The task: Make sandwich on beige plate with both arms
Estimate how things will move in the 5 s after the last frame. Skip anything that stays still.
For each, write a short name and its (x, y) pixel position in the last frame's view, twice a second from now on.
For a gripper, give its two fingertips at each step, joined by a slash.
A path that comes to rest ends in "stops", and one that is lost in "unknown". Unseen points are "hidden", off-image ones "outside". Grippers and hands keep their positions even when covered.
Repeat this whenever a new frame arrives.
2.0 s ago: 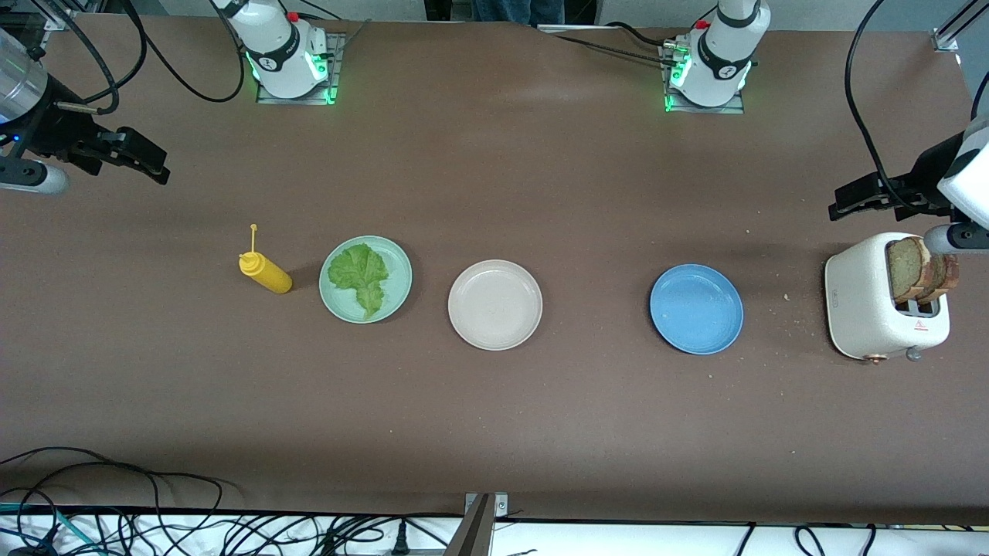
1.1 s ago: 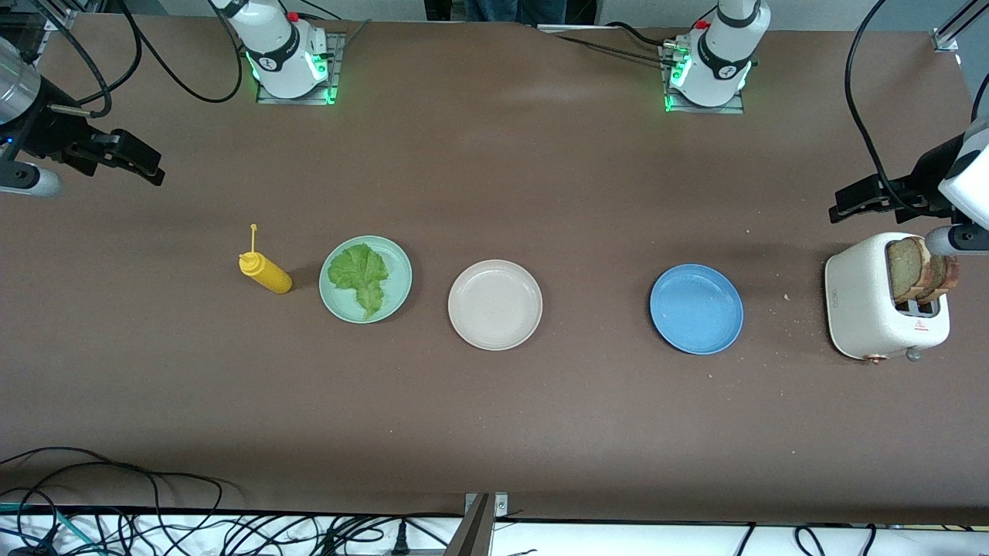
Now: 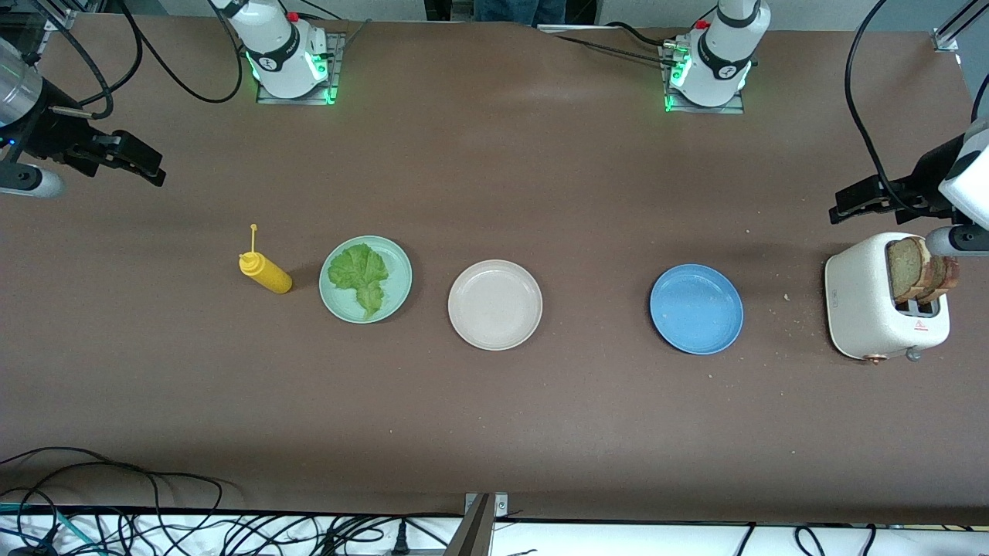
robot's left gripper: (833, 216)/(894, 217) (832, 216)/(892, 217) (831, 216)/(892, 217) (831, 216)/(892, 217) (831, 216)/(892, 217) (831, 216)/(891, 218) (830, 216)/(891, 218) (834, 218)/(896, 219) (884, 238)/(946, 243) (910, 261)/(966, 265) (902, 267)/(955, 272)

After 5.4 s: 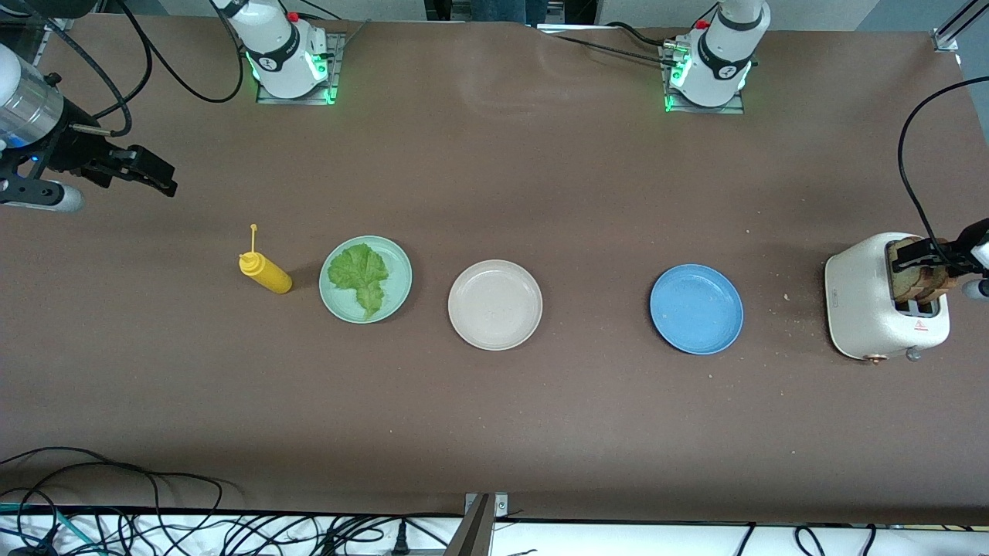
slice of bread: (898, 272) (898, 272) (898, 272) (904, 272) (911, 270) (865, 268) (749, 275) (682, 280) (655, 276) (606, 277) (547, 287)
robot's left gripper: (896, 267)/(948, 272) (884, 262)/(934, 266) (889, 261)/(920, 264) (907, 263)/(914, 264) (945, 258)/(951, 259) (879, 256)/(885, 258) (759, 271)/(762, 273) (697, 278)/(700, 280) (678, 277)/(681, 278) (626, 272)/(628, 273) (560, 284)/(562, 285)

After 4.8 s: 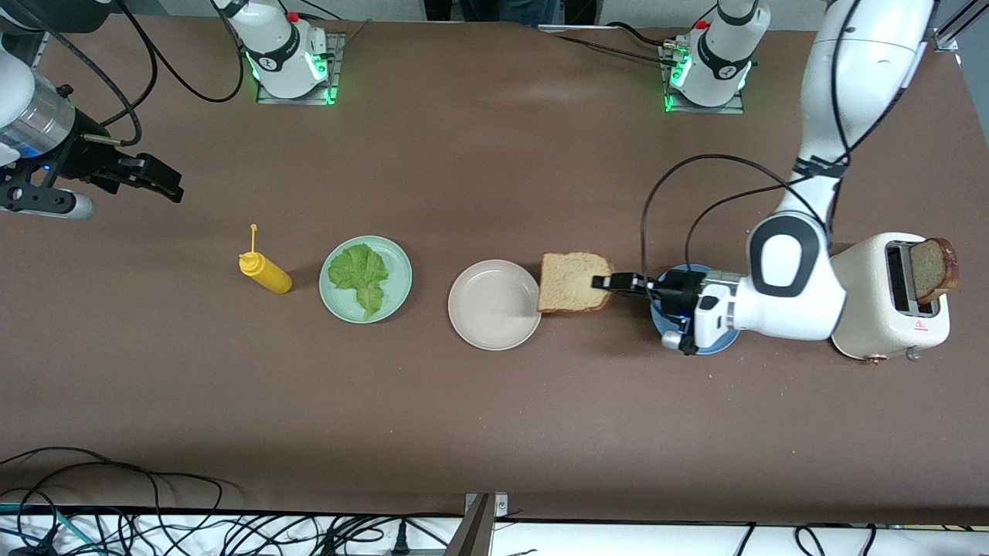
slice of bread: (575, 283) (517, 292) (497, 296) (492, 297) (496, 301) stops
robot's left gripper: (591, 281)/(593, 282) (532, 288)/(533, 289) (510, 291)/(512, 292) (504, 290)/(507, 291) (503, 291)/(515, 296) (518, 295)/(541, 308) (565, 297)/(596, 311) (660, 291)/(700, 301) (744, 294)/(794, 302) (786, 287)/(840, 293) (787, 289)/(839, 293)
robot's right gripper: (119, 189)/(177, 197) (117, 190)/(175, 198) (117, 190)/(175, 198) (116, 190)/(175, 198) (122, 192)/(179, 199) (136, 198)/(193, 204) (196, 224)/(250, 223) (247, 244)/(295, 240) (299, 264)/(342, 257) (321, 281)/(360, 272) (334, 290)/(365, 282)

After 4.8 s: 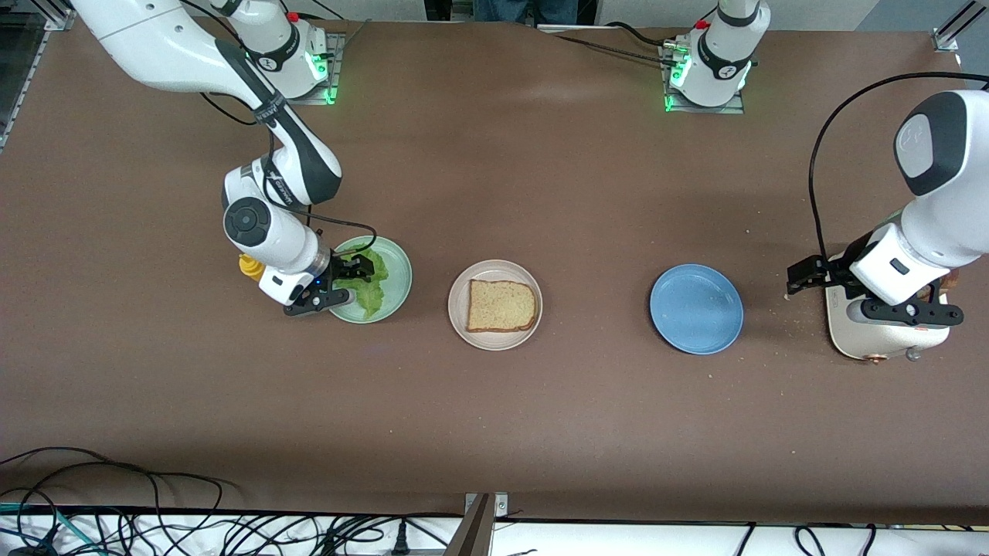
green lettuce leaf: (360, 276) (366, 276) (366, 275) (375, 278) (384, 281) (435, 291) (473, 300) (493, 300) stops
robot's right gripper: (327, 288)/(365, 279) (344, 289)/(359, 285) (350, 290)/(351, 290) (343, 289)/(344, 289) (358, 290)/(359, 290) (408, 295)/(409, 295) (447, 306)/(448, 307) (471, 305)/(471, 305) (475, 301)/(482, 306) (444, 301)/(475, 323) (380, 290)/(418, 315)

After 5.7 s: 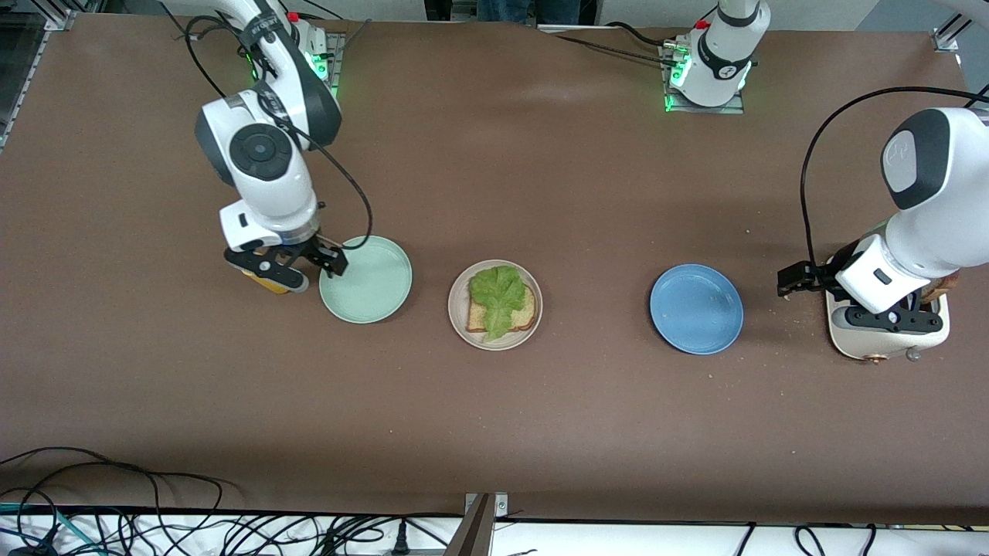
yellow mustard bottle: (266, 272) (266, 272) (266, 272) (266, 272) (266, 272) (265, 273) (264, 275) (263, 278) (259, 282) (256, 287) (252, 291)
robot's right gripper: (283, 254)/(327, 273) (225, 238)/(271, 250) (223, 239)/(267, 246) (241, 242)/(282, 245) (254, 251)/(294, 251) (245, 256)/(285, 256) (254, 263)/(293, 262) (249, 272)/(287, 271) (258, 280)/(281, 280) (263, 284)/(273, 284) (258, 289)/(262, 288)

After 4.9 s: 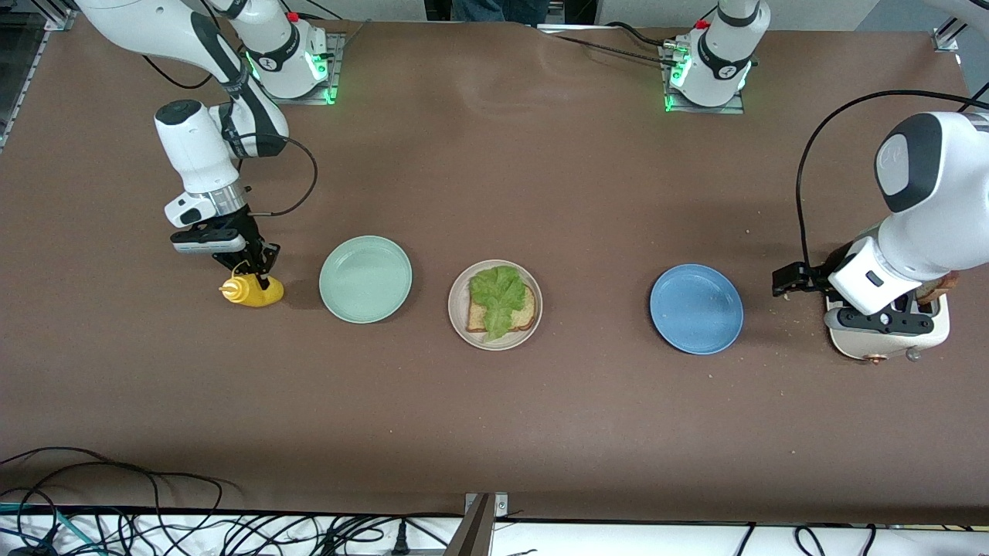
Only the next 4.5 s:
yellow mustard bottle: (253, 290) (250, 294) (247, 295) (258, 273) (275, 259) (292, 259) (327, 253) (365, 257) (397, 268) (424, 278)
robot's right gripper: (260, 288)/(264, 288) (254, 294)/(258, 293) (253, 292)/(257, 292) (261, 266)/(266, 265) (277, 245)/(282, 244) (285, 246)/(290, 245) (318, 243)/(323, 242) (353, 247)/(356, 245) (381, 261)/(383, 259) (408, 274)/(408, 271)

